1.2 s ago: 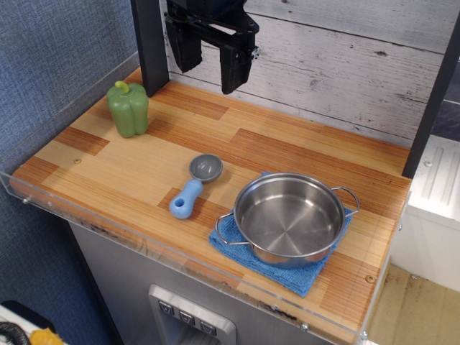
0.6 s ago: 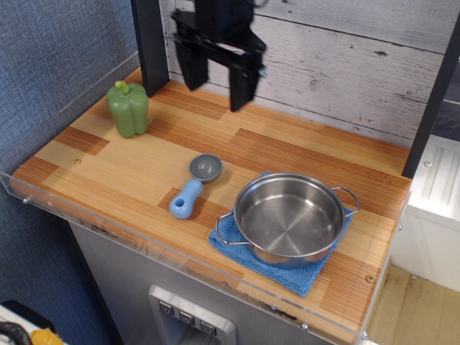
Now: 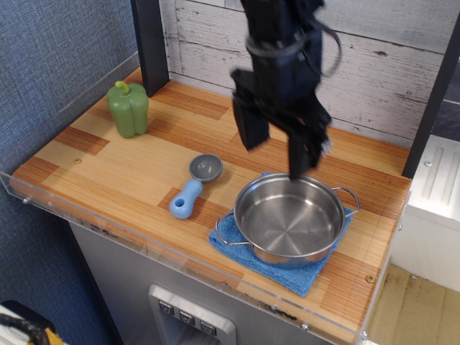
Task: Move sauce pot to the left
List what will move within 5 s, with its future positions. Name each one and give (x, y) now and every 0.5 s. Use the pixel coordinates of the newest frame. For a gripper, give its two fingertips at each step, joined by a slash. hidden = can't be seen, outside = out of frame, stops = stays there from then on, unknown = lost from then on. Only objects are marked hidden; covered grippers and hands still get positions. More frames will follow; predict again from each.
steel sauce pot: (288, 220) (288, 220) (288, 220) (288, 220) (289, 218) (293, 207) (238, 157) (167, 157) (125, 151) (125, 138) (114, 142)
black robot gripper: (254, 147)/(300, 178) (293, 212)/(350, 248) (308, 233)/(357, 263) (318, 241)/(353, 264) (325, 243)/(346, 258) (327, 225)/(339, 234) (273, 166)/(283, 174) (198, 162)/(208, 170) (150, 156)/(160, 163) (144, 145)/(154, 151) (131, 149)/(141, 155)

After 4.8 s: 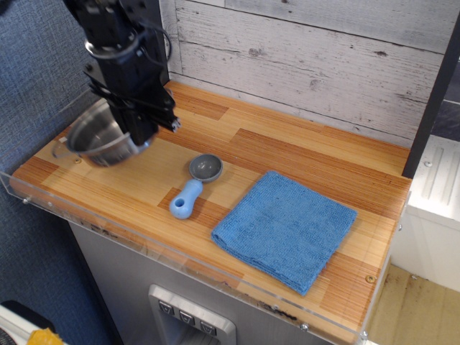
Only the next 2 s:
steel sauce pot: (114, 130) (112, 160) (103, 165) (106, 168) (109, 170)
black robot gripper: (131, 138)/(141, 144) (131, 165)/(141, 171) (125, 172)/(134, 178) (125, 151)/(151, 165) (125, 130)/(167, 151)

